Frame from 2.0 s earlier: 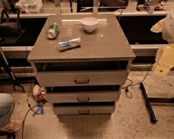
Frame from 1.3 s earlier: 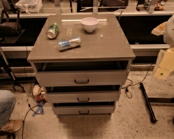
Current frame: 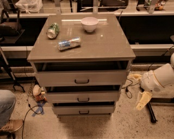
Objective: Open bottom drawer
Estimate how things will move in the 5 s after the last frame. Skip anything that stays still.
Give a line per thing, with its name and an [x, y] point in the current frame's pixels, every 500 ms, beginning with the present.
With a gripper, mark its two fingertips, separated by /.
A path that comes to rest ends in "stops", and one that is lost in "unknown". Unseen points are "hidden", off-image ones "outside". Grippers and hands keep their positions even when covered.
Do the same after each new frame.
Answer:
robot gripper with yellow fingers: [129, 77]/[138, 109] [124, 81]/[133, 113] [116, 89]/[125, 119] [109, 93]/[117, 123] [109, 92]/[117, 121] [107, 99]/[115, 127] [105, 108]/[114, 134] [105, 107]/[113, 134] [105, 108]/[112, 133] [105, 106]/[111, 131] [104, 106]/[110, 130]

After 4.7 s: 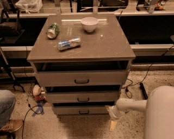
grey drawer with black handle: [83, 109] [83, 109] [83, 109] [83, 109] [83, 109] [83, 109] [83, 111] [83, 113] [83, 113] [83, 113] [83, 115]
robot gripper with yellow fingers: [105, 106]/[111, 130] [104, 106]/[109, 129] [102, 106]/[107, 129] [101, 105]/[105, 127] [100, 103]/[103, 125] [99, 104]/[100, 122] [98, 107]/[99, 119] [98, 108]/[100, 121] [99, 107]/[101, 127] [99, 108]/[101, 130] [99, 114]/[100, 128]

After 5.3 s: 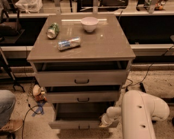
grey drawer with black handle: [83, 116] [83, 116] [83, 116] [83, 116] [83, 116] [83, 116] [83, 116] [83, 117] [83, 119] [83, 120] [83, 121]
robot gripper with yellow fingers: [100, 118]/[99, 127] [99, 118]/[100, 124] [99, 119]/[100, 124] [99, 117]/[100, 126] [98, 112]/[101, 132] [100, 115]/[102, 132] [102, 118]/[103, 131] [102, 120]/[103, 131] [102, 123]/[103, 131] [103, 127]/[103, 133] [103, 128]/[105, 137]

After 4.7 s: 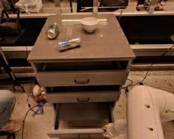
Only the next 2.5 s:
robot gripper with yellow fingers: [103, 128]/[104, 134] [103, 128]/[105, 138] [104, 122]/[107, 138] [105, 120]/[108, 138] [108, 118]/[110, 137] [112, 116]/[112, 135]

